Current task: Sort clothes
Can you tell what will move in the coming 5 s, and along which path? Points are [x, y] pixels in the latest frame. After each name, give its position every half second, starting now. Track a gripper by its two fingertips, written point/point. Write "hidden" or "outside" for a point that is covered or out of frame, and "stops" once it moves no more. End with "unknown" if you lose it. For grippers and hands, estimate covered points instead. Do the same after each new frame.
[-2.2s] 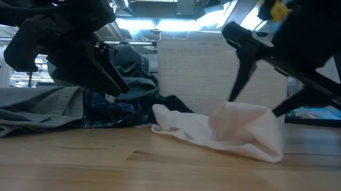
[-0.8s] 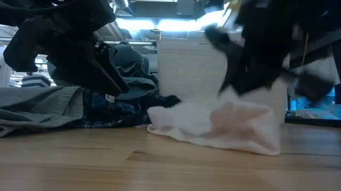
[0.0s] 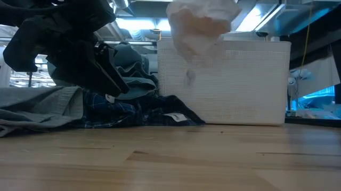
pale pink garment: [201, 22] [216, 47] hidden hidden [224, 61] hidden hidden hidden hidden hidden hidden
robot's left gripper: [127, 91]/[119, 95] [127, 91]/[119, 94] [127, 91]/[119, 94] [123, 93]/[113, 96] [88, 28]/[68, 15] [39, 8]/outside outside outside outside outside [132, 39]/[132, 38]
robot's right gripper: outside [210, 24]/[210, 24] [218, 66]/[218, 66] [216, 48]/[217, 44] [220, 30]/[218, 24] [243, 41]/[237, 38] [248, 17]/[239, 16] [255, 0]/outside outside [265, 5]/[249, 2] outside

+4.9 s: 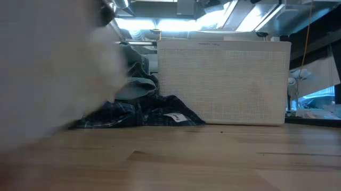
white shorts: [51, 69] [177, 110] [177, 125] [178, 124] [180, 120] [177, 111] [182, 107] [192, 109] [186, 106] [210, 88] [244, 57]
robot's left gripper: [111, 47]/[110, 47] [159, 49]/[159, 49] [162, 48]/[164, 44] [143, 24]/[138, 13] [124, 44]/[114, 35] [157, 33]/[146, 25] [185, 50]/[186, 45] [162, 89]/[167, 96] [167, 97]/[169, 103] [163, 15]/[163, 15] outside
robot's right gripper: [255, 0]/outside [245, 16]/[233, 5] [241, 21]/[216, 9] [216, 159]/[188, 114] [224, 137]/[221, 134] outside outside outside outside outside outside

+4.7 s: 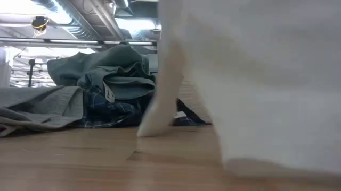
white shorts: [248, 74] [241, 45] [237, 53] [221, 61] [161, 78] [224, 106] [245, 127] [249, 131] [244, 134] [228, 139] [213, 142]
robot's left gripper: outside outside outside outside outside [155, 62]/[155, 61] [146, 69]/[146, 63] [165, 110]/[162, 106] [143, 154]/[137, 158] [95, 143]/[66, 148] [99, 130]/[75, 136]
robot's right gripper: outside outside outside outside outside [280, 62]/[279, 61] [303, 72]/[288, 61] [318, 60]/[287, 50] outside outside outside/[337, 96]

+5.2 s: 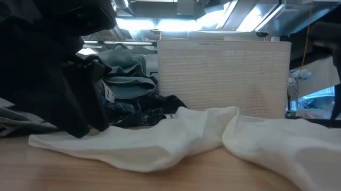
white shorts: [213, 142] [213, 142] [226, 128] [193, 115] [157, 112] [151, 123] [149, 127] [149, 127] [148, 127] [140, 118] [130, 109]
robot's left gripper: [101, 129]/[80, 134] [108, 125]/[89, 130] [108, 124]/[89, 130] [108, 124]/[89, 129] [108, 124]/[89, 129] [90, 97]/[68, 95] [89, 75]/[66, 69] [91, 77]/[71, 72] [91, 77]/[71, 72] [91, 77]/[71, 73] [96, 31]/[77, 14]
robot's right gripper: outside/[338, 123] outside/[336, 132] [303, 82]/[302, 81] [203, 58]/[203, 58] [171, 51]/[169, 50] [143, 55]/[143, 52] [181, 50]/[172, 47] [281, 126]/[248, 106] [258, 142]/[228, 114] [214, 86]/[213, 85] [137, 27]/[137, 27]

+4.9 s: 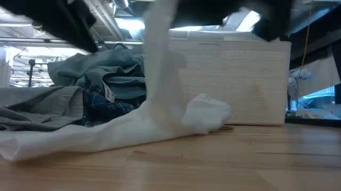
white shorts: [133, 109] [119, 112] [111, 128] [111, 128] [115, 149] [115, 149] [115, 149] [115, 149] [115, 149] [115, 147] [113, 150]
robot's left gripper: [95, 50]/[75, 38] [95, 1]/outside [96, 16]/outside [98, 118]/[83, 126] [120, 121]/[107, 115] [179, 86]/[184, 83] [179, 109]/[184, 106] [183, 111]/[188, 108] [190, 105]/[191, 105] [166, 88]/[166, 88] [134, 108]/[134, 108]
robot's right gripper: [152, 28]/[152, 27] [97, 48]/[96, 44] [149, 32]/[136, 26] [208, 89]/[201, 72] [243, 91]/[234, 74] [253, 67]/[246, 52] [256, 85]/[247, 65] stops

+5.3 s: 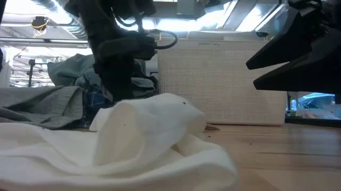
white shorts: [113, 150] [113, 150] [113, 150] [113, 150] [113, 150] [112, 149] [106, 149] [100, 148] [101, 149] [104, 150] [107, 151]
robot's left gripper: [129, 110]/[130, 110] [122, 78]/[117, 72] [39, 94]/outside [49, 114]/outside [48, 138]/outside [42, 139]/[28, 142] outside outside outside [65, 68]/[20, 59] [97, 108]/[79, 113]
robot's right gripper: [256, 88]/[247, 67] [256, 88]/[247, 67] [251, 89]/[244, 68] [251, 96]/[243, 74] [251, 95]/[243, 73] [251, 95]/[243, 73] [251, 95]/[243, 73] [251, 95]/[243, 73] [253, 98]/[244, 75] [249, 102]/[238, 75] [222, 134]/[194, 104]

